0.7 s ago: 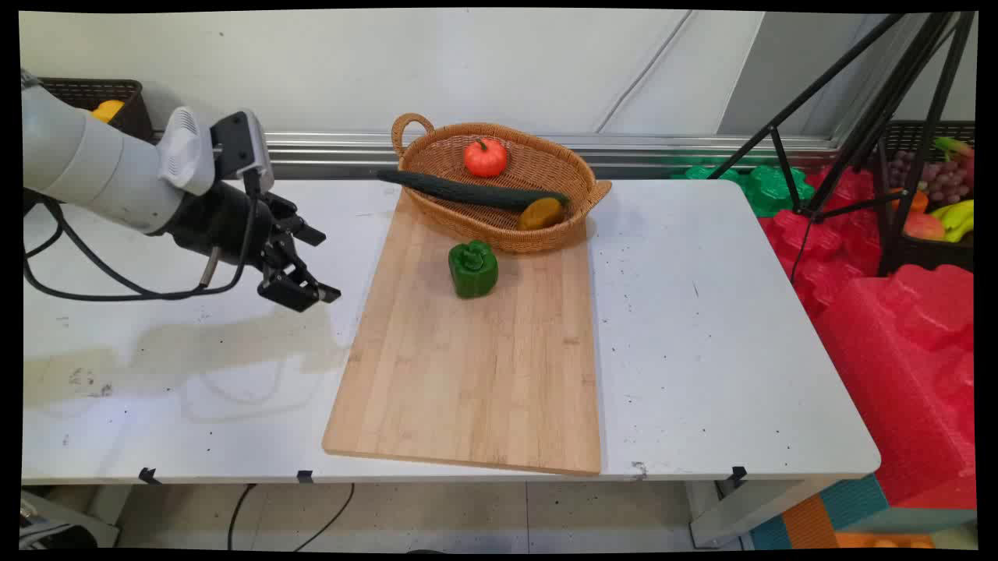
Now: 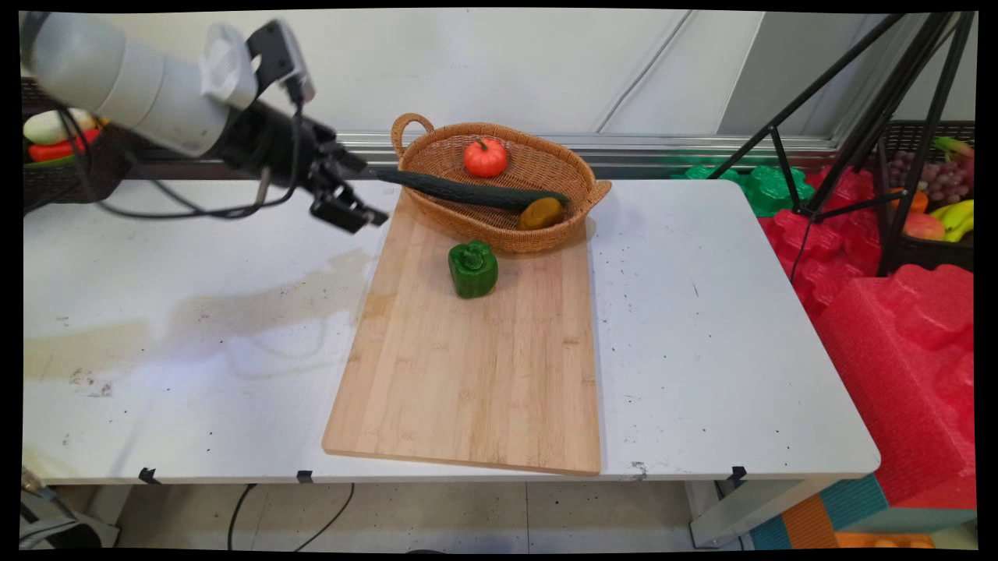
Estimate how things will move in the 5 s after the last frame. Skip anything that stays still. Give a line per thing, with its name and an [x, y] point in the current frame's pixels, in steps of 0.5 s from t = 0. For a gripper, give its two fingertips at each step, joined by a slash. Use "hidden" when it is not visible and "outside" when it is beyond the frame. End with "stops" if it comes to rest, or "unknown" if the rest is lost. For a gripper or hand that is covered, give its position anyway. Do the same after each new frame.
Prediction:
dark green cucumber: [476, 193] [476, 193] [476, 193] [476, 193] [476, 193] [475, 189] [473, 173] [468, 157] [444, 195] [428, 249] [413, 307]
black robot gripper: [385, 218]/[368, 167] [423, 197]/[406, 147] [462, 176]/[444, 128] [479, 197]/[465, 153] [485, 208]/[474, 172] [484, 202]/[478, 181] [484, 186]/[480, 166] [479, 174]/[473, 150] [462, 213]/[457, 185] [448, 266]/[444, 238] [435, 324]/[434, 296]

